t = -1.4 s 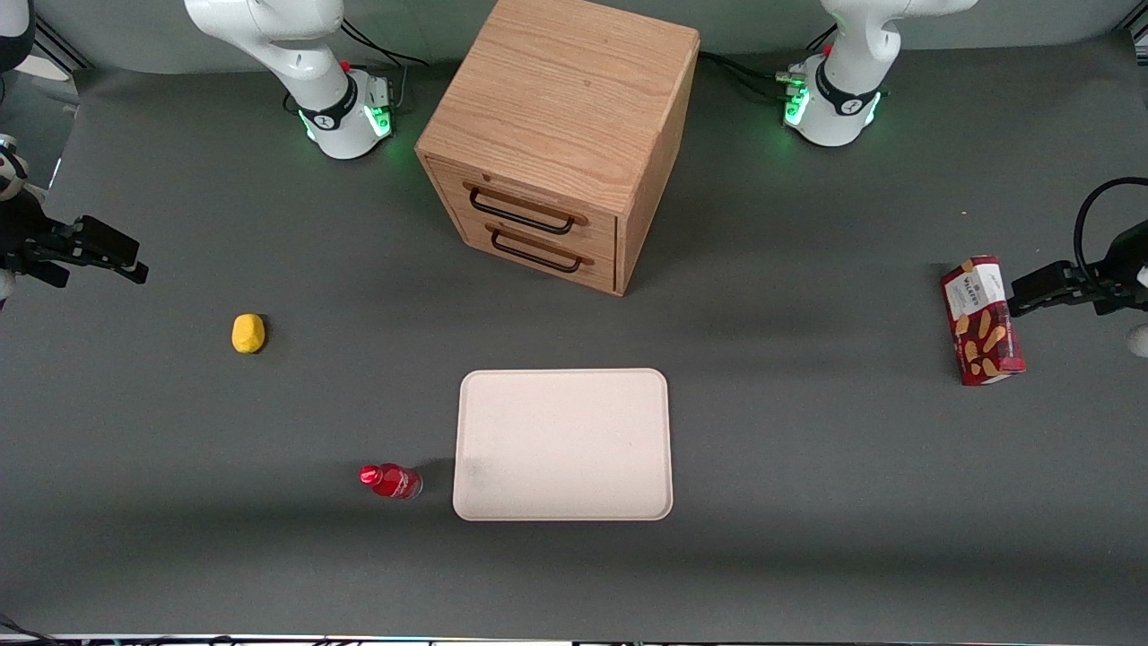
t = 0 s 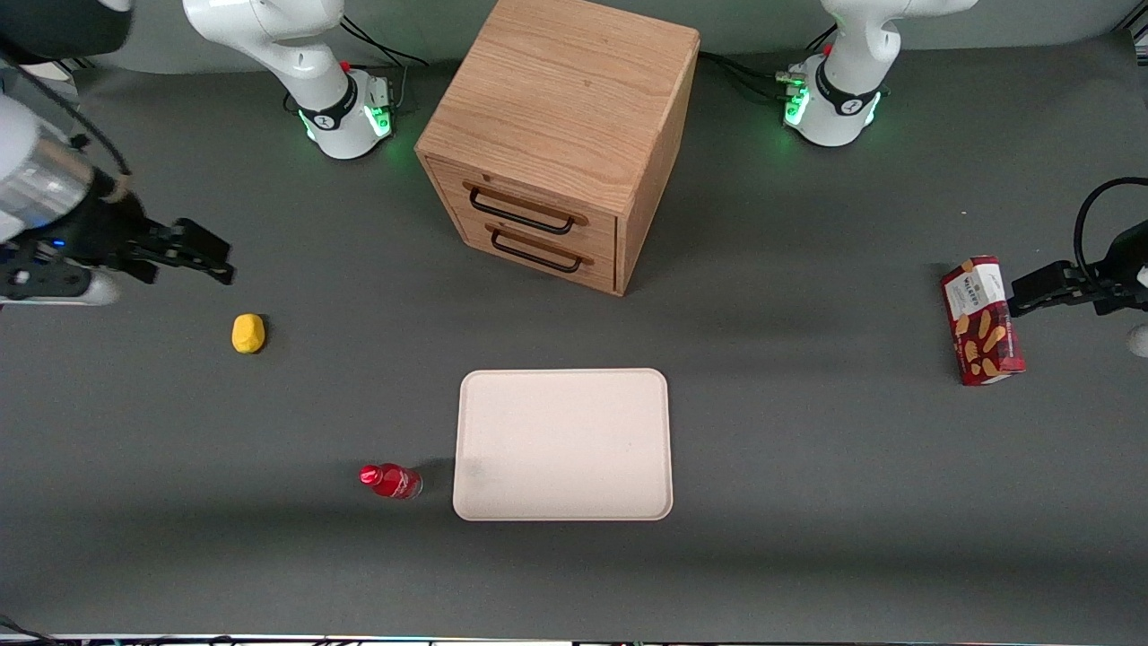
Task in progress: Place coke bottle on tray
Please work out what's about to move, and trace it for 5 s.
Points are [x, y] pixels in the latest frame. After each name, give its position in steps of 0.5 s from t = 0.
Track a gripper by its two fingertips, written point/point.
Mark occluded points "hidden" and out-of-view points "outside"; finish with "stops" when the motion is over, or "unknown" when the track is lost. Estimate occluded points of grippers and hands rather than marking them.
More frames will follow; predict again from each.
gripper: [156, 276]/[227, 278] [240, 285]/[309, 287] [240, 362]/[308, 362] [250, 430]/[316, 424] [260, 451]/[325, 445] [295, 465]/[356, 460] [320, 479]/[379, 473] [334, 493]/[391, 486] [342, 488]/[397, 482] [358, 486]/[388, 482] [367, 482]/[386, 480]

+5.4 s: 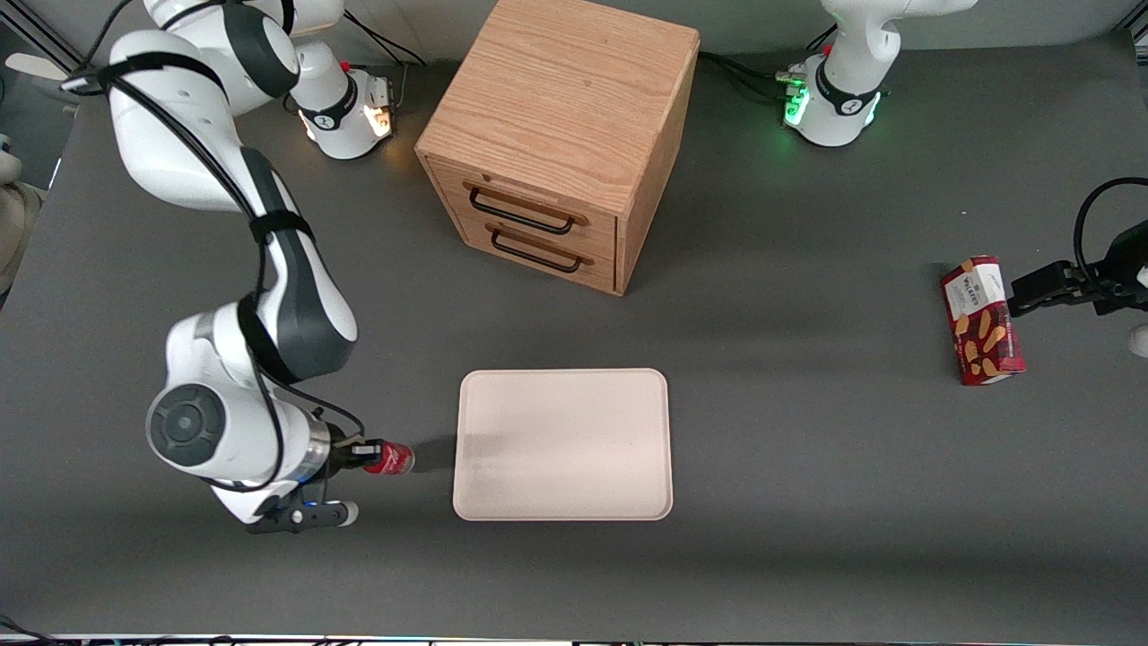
red coke bottle: [384, 458] [342, 419] [314, 376] [388, 389] [441, 407] [456, 432] [465, 463] [474, 467] stops
gripper: [354, 463]/[373, 461] [300, 419]/[323, 417] [267, 368]/[292, 367] [367, 381]/[389, 383] [402, 395]/[423, 398] [427, 431]/[447, 433] [438, 461]/[457, 463] [448, 462]/[467, 464] [447, 461]/[472, 463] [395, 435]/[454, 442] [278, 353]/[353, 359]

